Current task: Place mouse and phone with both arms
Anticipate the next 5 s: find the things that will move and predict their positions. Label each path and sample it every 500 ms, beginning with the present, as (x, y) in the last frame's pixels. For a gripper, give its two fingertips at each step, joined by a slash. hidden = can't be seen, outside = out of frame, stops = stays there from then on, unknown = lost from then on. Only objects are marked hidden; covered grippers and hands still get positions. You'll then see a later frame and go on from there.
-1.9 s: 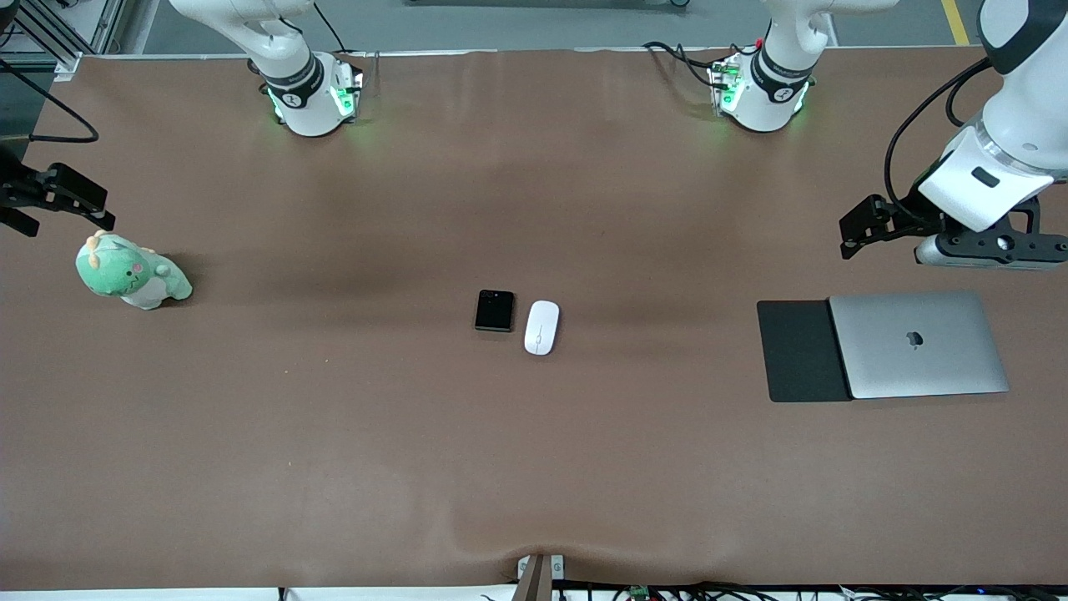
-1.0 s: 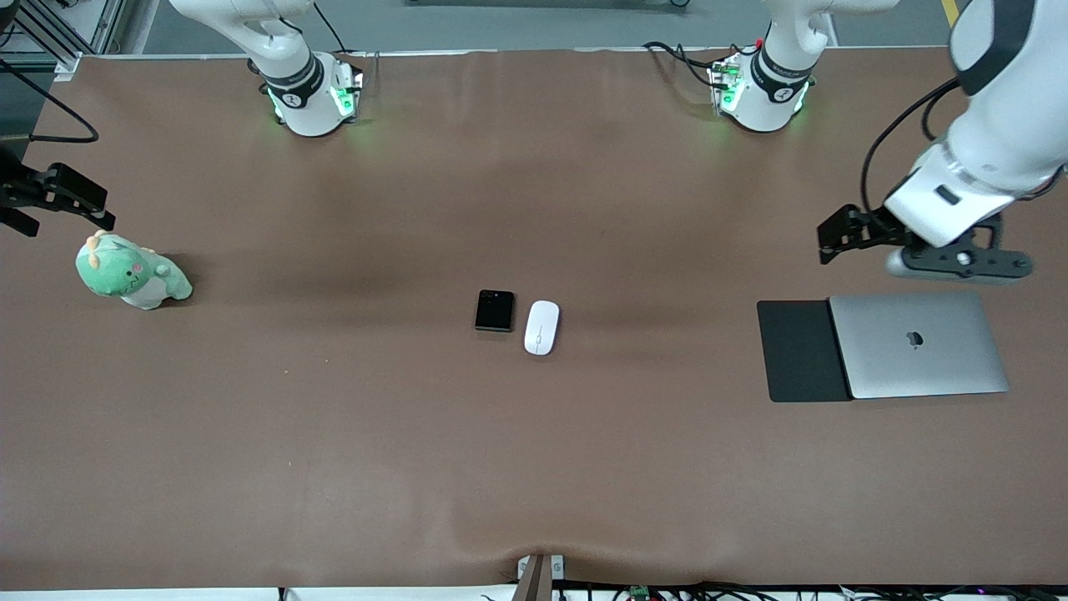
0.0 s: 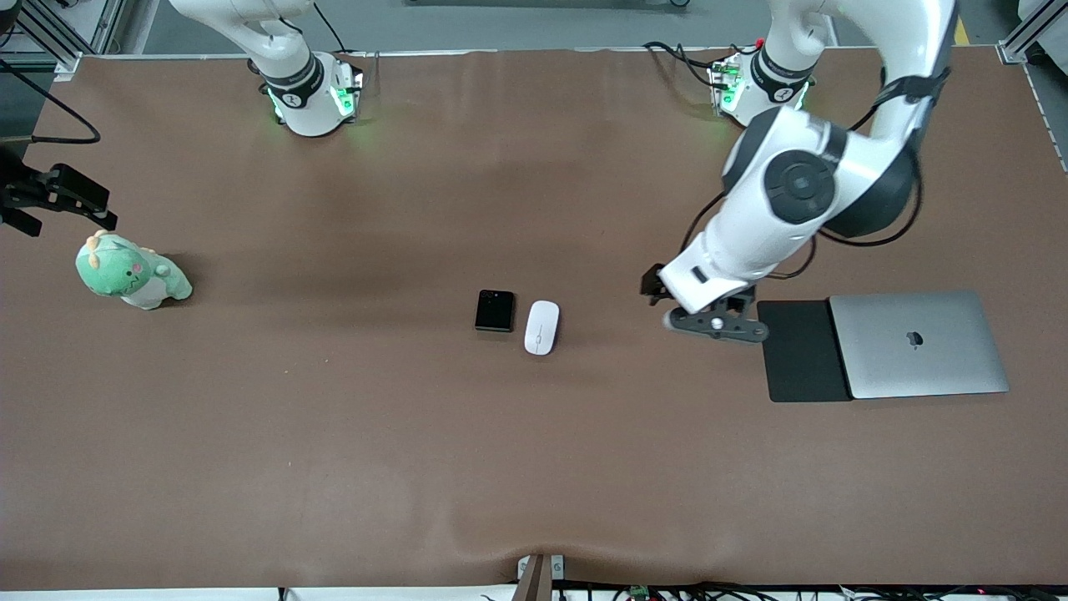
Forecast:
robot's left gripper: (653, 300)/(707, 310) (575, 315)/(625, 322) (544, 324)/(590, 330) (531, 333)/(575, 339) (516, 337)/(558, 344) (510, 330)/(552, 337) (520, 327)/(559, 333) (535, 327)/(562, 330) (574, 325)/(602, 326) (642, 333)/(672, 332) (724, 339)/(757, 339)
robot's right gripper: (42, 230)/(112, 225) (45, 230)/(114, 225) (46, 231)/(115, 225) (46, 231)/(115, 225) (47, 231)/(116, 226) (48, 232)/(117, 226) (50, 233)/(119, 228) (58, 237)/(125, 231) (182, 279)/(241, 263) (335, 311)/(386, 296) (447, 305)/(492, 300)

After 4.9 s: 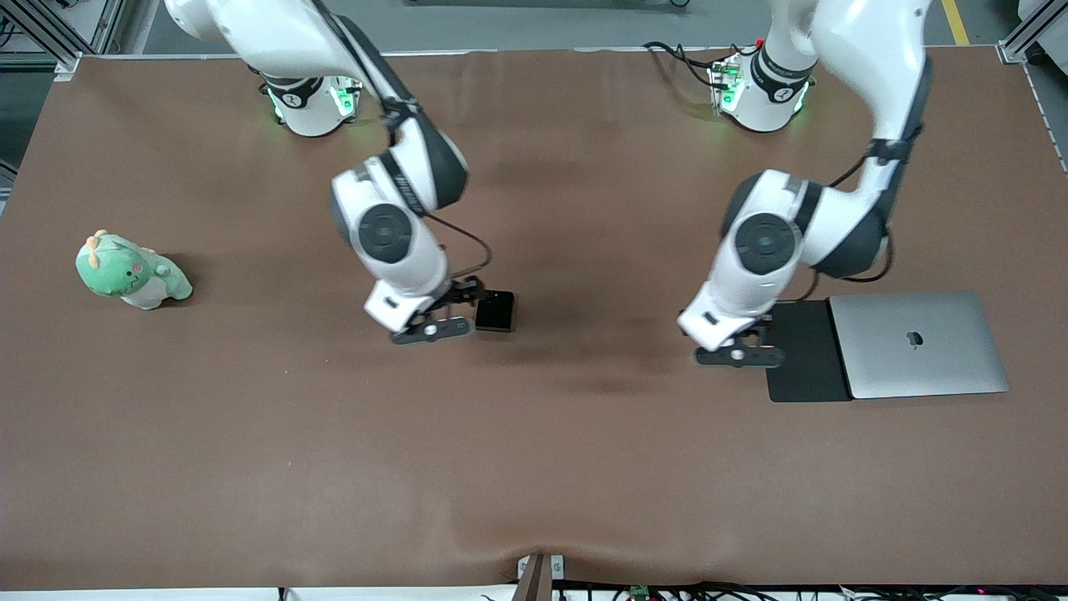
small black phone: (496, 311) (496, 311) (496, 311) (496, 311) (496, 311) (496, 311) (496, 311) (420, 318) (310, 328) (226, 332) (217, 320)
robot's left gripper: (702, 336)/(735, 337) (772, 351)/(803, 351) (782, 361)/(811, 361) (786, 362)/(814, 362) (777, 370)/(822, 371) (780, 379)/(830, 383) (786, 356)/(842, 359) (815, 296)/(879, 299) (813, 261)/(882, 264) (798, 233)/(868, 237) (805, 229)/(875, 232)
robot's right gripper: (426, 309)/(473, 301) (473, 305)/(516, 302) (479, 304)/(521, 303) (480, 303)/(521, 303) (475, 309)/(517, 309) (477, 307)/(519, 307) (481, 308)/(515, 308) (469, 310)/(504, 313) (358, 309)/(399, 316) (194, 324)/(238, 324) (173, 311)/(212, 311)

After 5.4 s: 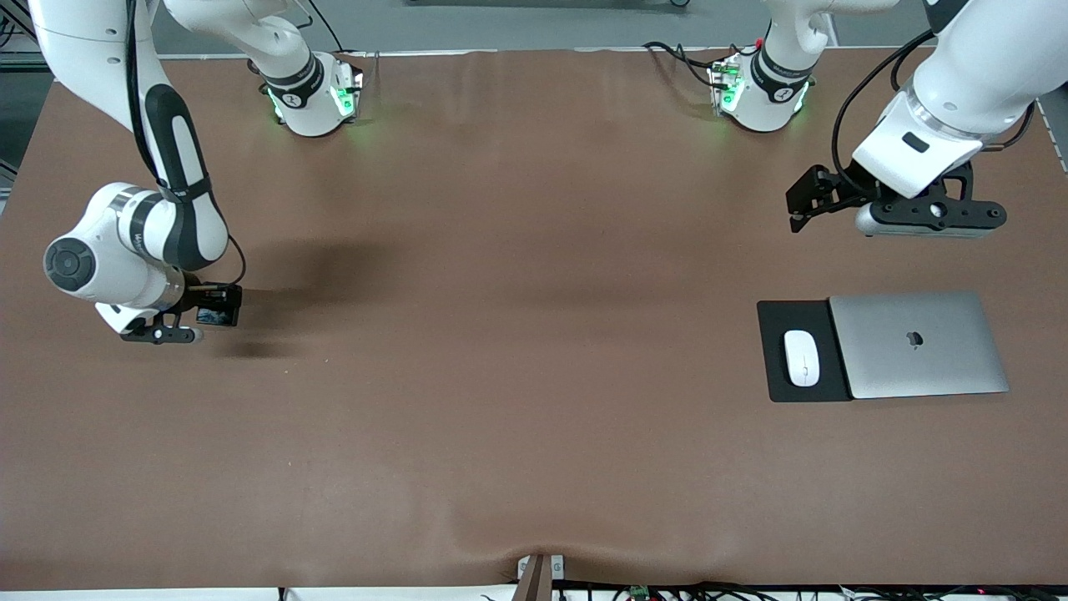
robot's left gripper: (795, 227)/(862, 231) (784, 226)/(850, 230) (804, 232)/(870, 236) (817, 235)/(884, 238) (826, 237)/(893, 240) (833, 237)/(900, 240) (838, 239)/(906, 241) (845, 239)/(913, 241) (844, 238)/(911, 241) (842, 241)/(909, 244) (839, 247)/(905, 250)
robot's right gripper: (199, 300)/(235, 301) (200, 296)/(235, 296) (201, 294)/(240, 292) (181, 309)/(226, 305) (150, 328)/(204, 318) (128, 321)/(187, 309) (109, 314)/(170, 308) (68, 299)/(127, 294) (44, 263)/(111, 262) (38, 257)/(107, 258) (41, 247)/(109, 247)

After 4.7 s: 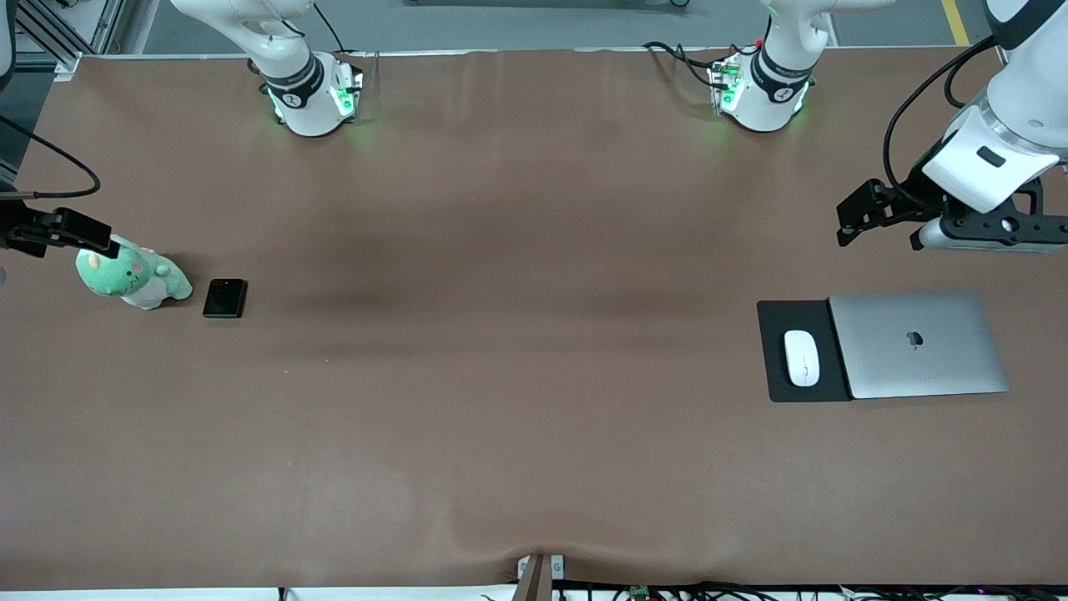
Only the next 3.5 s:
robot's left gripper: (843, 241)/(910, 244) (837, 252)/(903, 255) (836, 260)/(902, 264) stops

